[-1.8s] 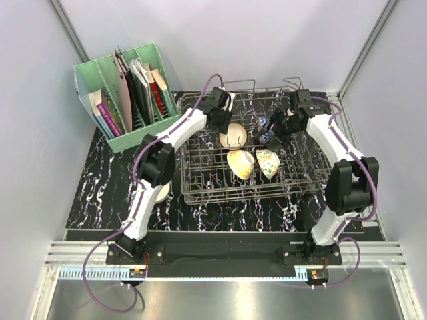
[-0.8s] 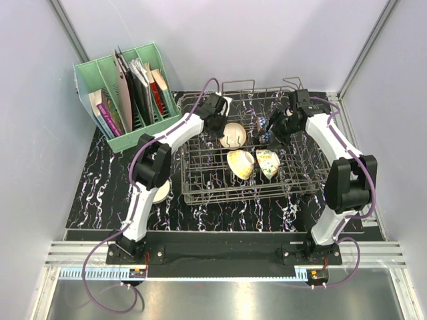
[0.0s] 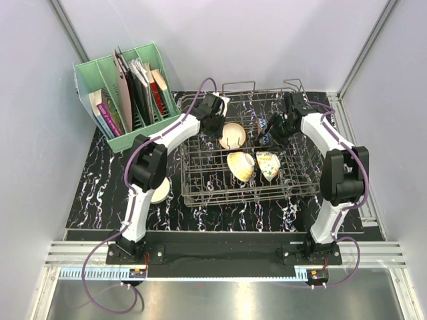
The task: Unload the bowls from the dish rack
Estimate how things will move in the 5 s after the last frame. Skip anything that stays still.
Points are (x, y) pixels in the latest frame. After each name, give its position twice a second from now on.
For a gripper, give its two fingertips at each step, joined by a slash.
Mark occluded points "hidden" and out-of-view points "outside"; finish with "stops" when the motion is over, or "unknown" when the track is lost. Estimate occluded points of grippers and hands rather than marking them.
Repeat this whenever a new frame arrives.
cream bowl with orange rim: (232, 136) (247, 116) (246, 116) (201, 125) (171, 150) (160, 172) (156, 179) (154, 182) (154, 185) stops
robot's left gripper: (221, 136)/(222, 137) (236, 118)/(237, 118) (237, 113)/(238, 113) (195, 120)/(196, 120) (157, 157)/(158, 157) (146, 174)/(147, 174) (143, 189)/(144, 189) (141, 189)/(142, 188) (141, 192)/(142, 192) (140, 194)/(141, 194) (133, 191)/(145, 186)
robot's right gripper: (257, 140)/(268, 150) (256, 136)/(265, 145) (255, 135)/(264, 145) (255, 131)/(264, 141) (254, 125)/(263, 137) stops

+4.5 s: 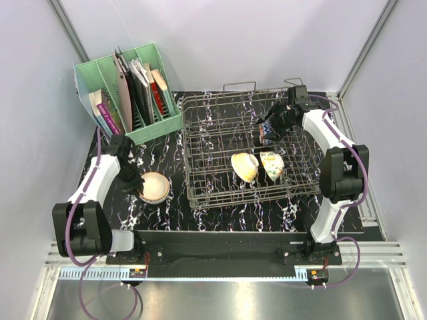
robot's left gripper: (139, 194)/(142, 193) (133, 190)/(144, 185) (127, 157)/(140, 149) (192, 124)/(208, 120) (232, 118)/(247, 116) (249, 125)/(263, 121) (259, 123)/(272, 120) (261, 130)/(274, 126) (265, 131)/(272, 129) (274, 129)/(275, 129) (272, 124)/(272, 124)
robot's right gripper: (255, 125)/(264, 137) (255, 125)/(264, 137) (254, 126)/(263, 138) (262, 111)/(272, 124) (287, 115)/(298, 128) (289, 121)/(300, 134) (288, 127)/(299, 141) (287, 131)/(299, 144) (287, 135)/(298, 149) (287, 136)/(298, 150) (286, 140)/(298, 153)

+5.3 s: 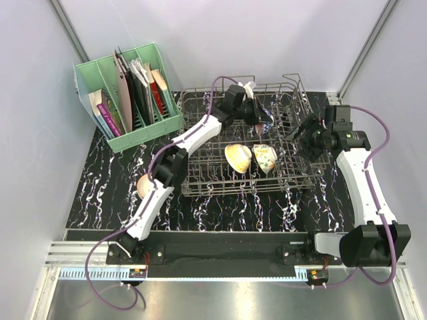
blue and red patterned bowl: (264, 122) (261, 104) (235, 104) (179, 137) (151, 164) (147, 176) (146, 182) (146, 185) (148, 186) stops
robot's left gripper: (270, 120)/(271, 120) (269, 96)/(269, 96) (251, 107)/(251, 107) (184, 135)/(185, 135) (162, 165)/(163, 165) (162, 175)/(163, 175) (160, 185)/(161, 185) (161, 188)/(162, 188) (162, 191)/(163, 191) (155, 190)/(166, 192) (142, 176)/(158, 175)
robot's right gripper: (285, 138)/(297, 152) (281, 131)/(292, 143) (280, 126)/(290, 139) (278, 119)/(287, 132) (279, 116)/(287, 129) (275, 117)/(284, 130) (270, 124)/(279, 136) (258, 107)/(269, 118) (260, 110)/(273, 120) stops

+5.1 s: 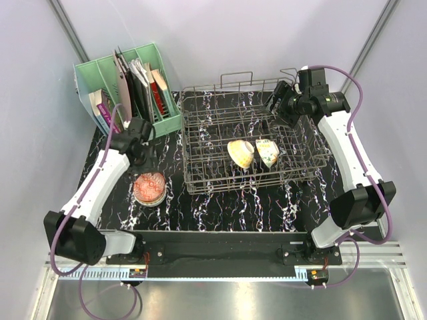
robot's left gripper: (135, 175)/(152, 173) (128, 180)/(144, 176) (136, 183)/(143, 181) (136, 184)/(138, 183) (135, 182)/(137, 181) (128, 179)/(143, 175) (135, 179)/(142, 178) (137, 180)/(140, 179) (135, 181)/(142, 179) (122, 162)/(138, 156) (192, 139)/(207, 136)

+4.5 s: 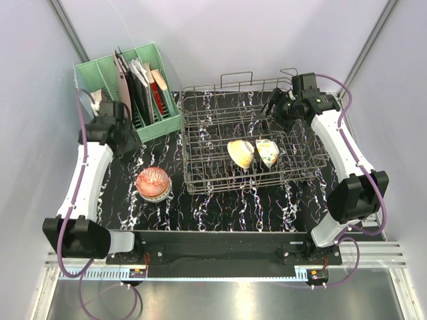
robot's left gripper: (121, 152)/(137, 146) (199, 145)/(213, 142) (219, 149)/(232, 147) (229, 153)/(240, 150) (233, 160)/(242, 156) (238, 158)/(240, 158) (235, 157)/(244, 154) (229, 157)/(237, 153) (232, 150)/(238, 147) (241, 151)/(242, 151) (241, 149)/(241, 149)
robot's right gripper: (256, 118)/(269, 128) (257, 117)/(270, 127) (260, 104)/(273, 114) (259, 113)/(273, 123) (259, 122)/(272, 133) (259, 131)/(273, 142) (259, 135)/(273, 145) (256, 139)/(269, 148) stops

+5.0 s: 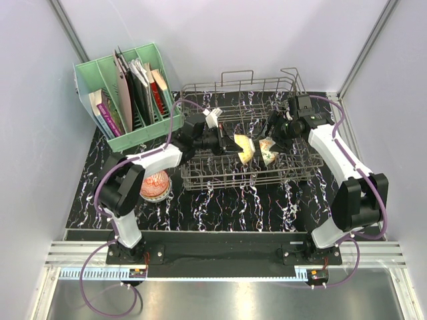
yellow patterned bowl: (244, 149) (243, 147) (244, 146) (245, 145) (246, 139) (244, 132) (242, 121) (223, 128) (200, 136) (183, 139) hidden
robot's left gripper: (241, 150)/(242, 150) (239, 146)/(243, 145) (246, 144)/(246, 144) (248, 144)/(248, 144) (248, 136)/(248, 136) (247, 135)/(247, 135) (246, 123)/(246, 123) (233, 130)/(233, 130) (208, 138)/(209, 138) (195, 144)/(195, 144) (202, 155)/(202, 155)
robot's right gripper: (256, 140)/(269, 149) (256, 139)/(269, 149) (255, 136)/(269, 146) (255, 137)/(269, 146) (255, 136)/(268, 146) (255, 134)/(268, 144) (254, 120)/(266, 131) (252, 118)/(264, 129) (246, 108)/(258, 118) (242, 114)/(254, 124) (240, 106)/(253, 114)

